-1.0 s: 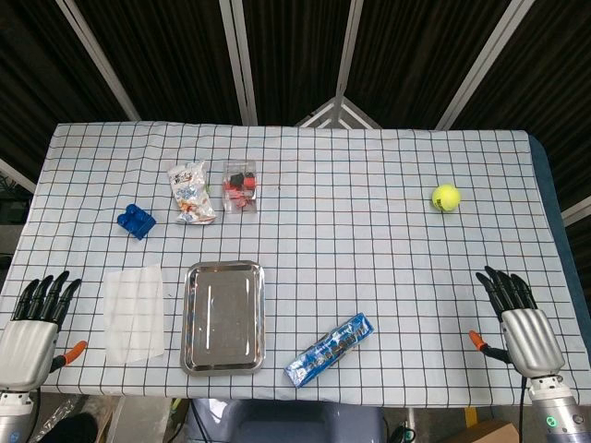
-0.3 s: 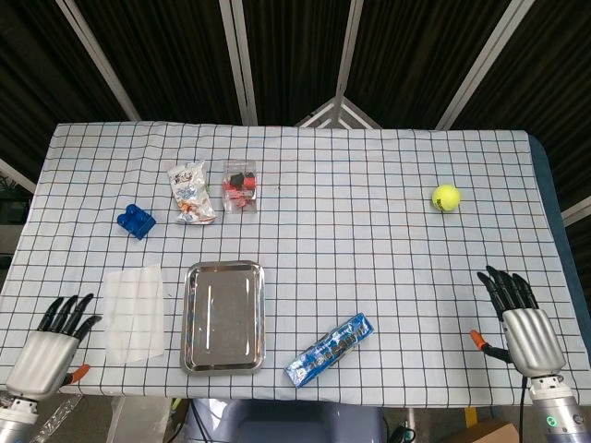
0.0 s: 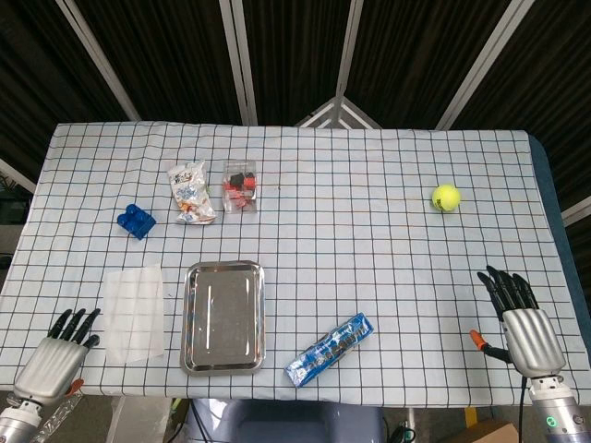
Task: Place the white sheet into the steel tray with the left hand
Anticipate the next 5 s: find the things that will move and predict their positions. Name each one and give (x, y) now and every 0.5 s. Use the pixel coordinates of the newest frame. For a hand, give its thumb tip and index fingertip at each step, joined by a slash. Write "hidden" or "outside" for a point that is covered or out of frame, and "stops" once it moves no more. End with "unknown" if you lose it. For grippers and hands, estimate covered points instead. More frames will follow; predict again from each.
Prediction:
white paper sheet: (134, 314) (134, 314) (134, 314) (140, 303) (173, 301) (229, 322) (224, 308) (216, 313) (218, 314) (224, 317) (223, 317)
left robot hand: (82, 381)/(97, 340) (93, 375)/(111, 337) (113, 354)/(127, 334) (117, 336)/(126, 318) (150, 296)/(154, 281) (218, 313)/(229, 297) (204, 324)/(212, 307) (198, 340)/(207, 323) (200, 360)/(211, 330) (199, 364)/(218, 334) (175, 361)/(210, 317)

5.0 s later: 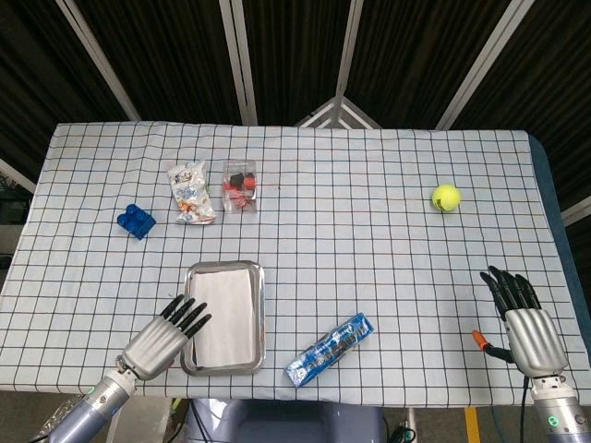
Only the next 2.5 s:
left robot hand: (175, 361)/(210, 317) (171, 367)/(204, 329) (178, 364)/(207, 331) (179, 362)/(208, 328) stops

